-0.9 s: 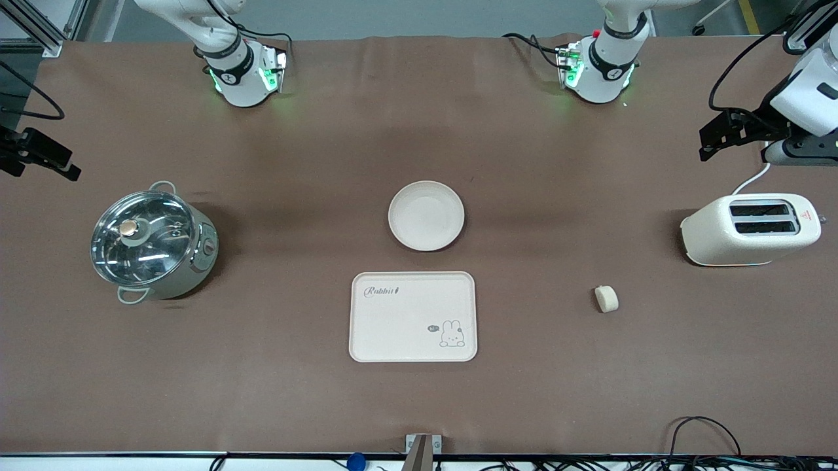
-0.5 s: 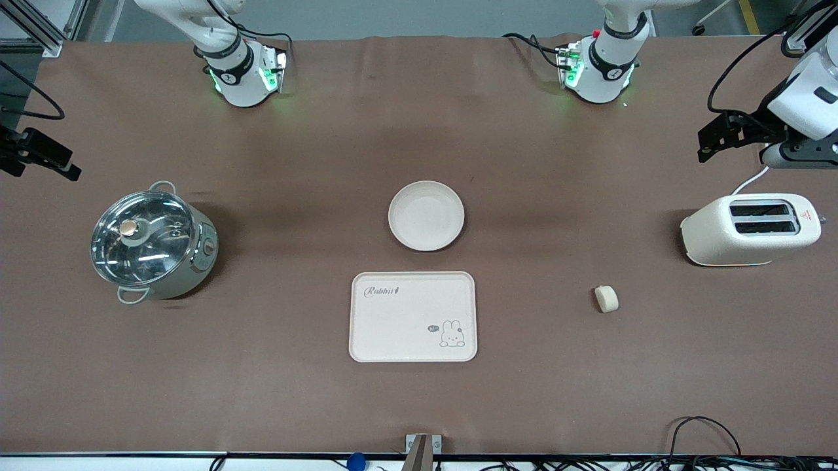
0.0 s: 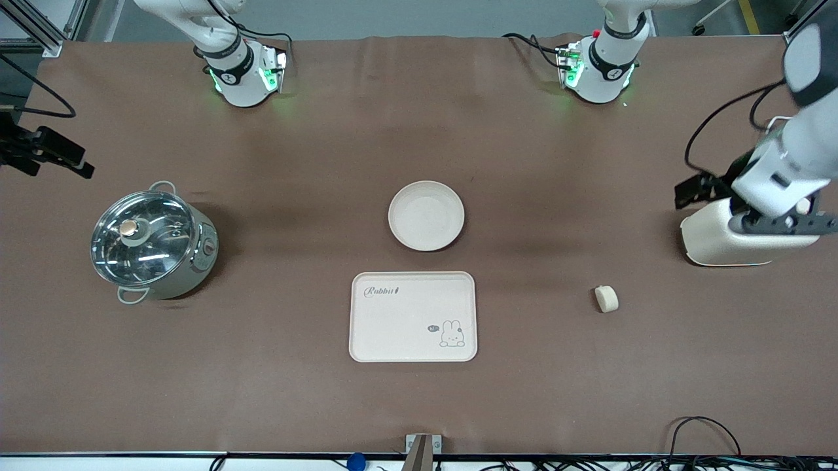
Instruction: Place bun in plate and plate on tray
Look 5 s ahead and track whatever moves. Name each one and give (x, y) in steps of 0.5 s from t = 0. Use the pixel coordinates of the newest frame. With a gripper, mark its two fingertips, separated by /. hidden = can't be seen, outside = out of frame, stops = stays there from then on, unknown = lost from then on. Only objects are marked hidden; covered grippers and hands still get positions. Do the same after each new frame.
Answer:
small white bun: (606, 298) (606, 298) (606, 298) (606, 298) (598, 298) (570, 289) (517, 264) hidden hidden hidden hidden
robot's left gripper: (677, 207)/(727, 207) (638, 272)/(679, 266) (605, 302)/(639, 293) (593, 306)/(624, 299) (596, 306)/(612, 302) (562, 297)/(574, 293) (497, 266)/(510, 261) (452, 236)/(463, 230) (439, 223)/(449, 217) (430, 225)/(449, 215) (440, 245)/(470, 226)
robot's right gripper: (41, 172)/(91, 174) (127, 180)/(171, 180) (250, 191)/(287, 197) (348, 197)/(381, 202) (374, 205)/(407, 208) (378, 209)/(410, 211) (379, 209)/(410, 212) (379, 210)/(410, 212) (379, 210)/(410, 212) (387, 211)/(404, 213) (396, 213)/(398, 213)

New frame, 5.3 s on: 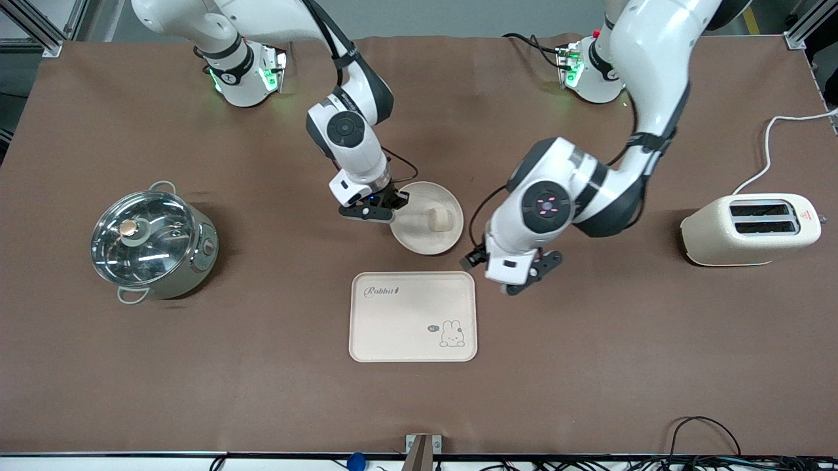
small white bun: (439, 218) (431, 260) (429, 285) (427, 309) (422, 328) (425, 320) stops
round cream plate: (426, 218) (414, 257) (412, 281) (411, 305) (406, 324) (409, 317) stops
robot's left gripper: (469, 260)/(501, 239) (545, 269)/(583, 248) (642, 268)/(688, 254) (680, 242)/(735, 236) (686, 207)/(740, 202) (688, 174)/(741, 167) (692, 159)/(748, 160) stops
robot's right gripper: (390, 212)/(392, 212) (374, 249)/(375, 250) (358, 314)/(360, 315) (377, 309)/(379, 309) (372, 311)/(374, 311) (375, 304)/(376, 305) (376, 303)/(378, 304) (372, 305)/(374, 305) (368, 305)/(378, 307) (354, 302)/(375, 308) (300, 287)/(331, 298)

